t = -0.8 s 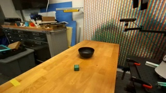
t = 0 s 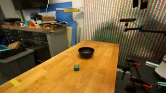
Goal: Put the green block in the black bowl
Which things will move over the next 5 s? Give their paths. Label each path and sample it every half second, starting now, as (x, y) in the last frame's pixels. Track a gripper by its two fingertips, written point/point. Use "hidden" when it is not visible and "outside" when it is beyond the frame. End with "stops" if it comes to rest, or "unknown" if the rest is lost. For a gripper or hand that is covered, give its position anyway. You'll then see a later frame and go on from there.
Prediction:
gripper: (135, 7)/(142, 9) (135, 7)/(142, 9) (135, 7)/(142, 9) (124, 8)/(128, 12) (108, 18)/(111, 21) (98, 29)/(100, 33) (88, 38)/(89, 43) (83, 47)/(84, 53) (81, 54)/(82, 60) (81, 60)/(82, 66) (79, 64)/(81, 71)

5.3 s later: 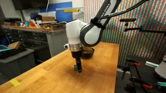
green block: (77, 68) (76, 67) (76, 60) (76, 53) (78, 47) (85, 46) (88, 48) (87, 50) (84, 51) (84, 52) (85, 53)
gripper: (78, 65)/(80, 72) (77, 66)/(78, 70) (76, 64)/(77, 67) (75, 55)/(75, 58) (79, 47)/(78, 49) (87, 45)/(86, 48) (90, 47)/(89, 49) (89, 50)/(87, 51) (86, 50)/(84, 52) (87, 48)/(83, 51) (88, 43)/(83, 46)

